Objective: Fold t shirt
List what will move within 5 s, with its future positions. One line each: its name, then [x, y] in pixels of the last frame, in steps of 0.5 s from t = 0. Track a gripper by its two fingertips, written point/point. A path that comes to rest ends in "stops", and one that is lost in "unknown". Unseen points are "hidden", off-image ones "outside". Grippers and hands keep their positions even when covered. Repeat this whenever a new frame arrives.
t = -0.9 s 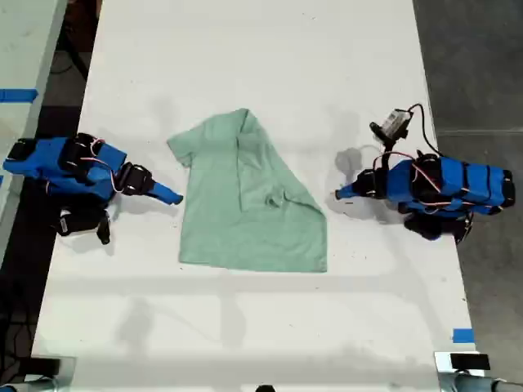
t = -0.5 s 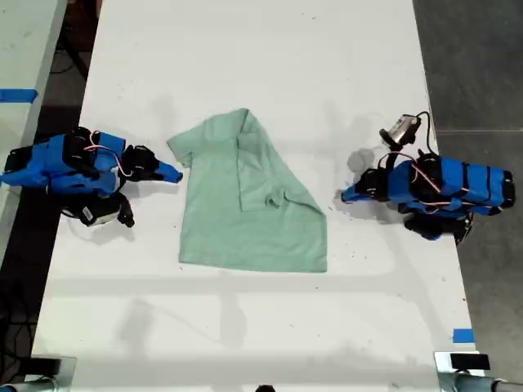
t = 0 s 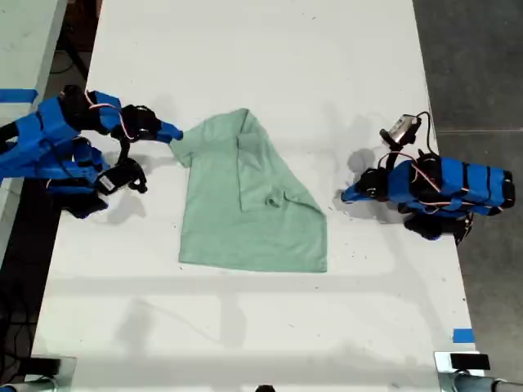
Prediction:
robot's left gripper: [177, 143]/[182, 142] [169, 137]/[183, 136] [182, 133]/[182, 133] [224, 153]/[226, 153] [212, 133]/[213, 133] [184, 172]/[185, 171] [180, 181]/[182, 180] [180, 171]/[184, 168] stops

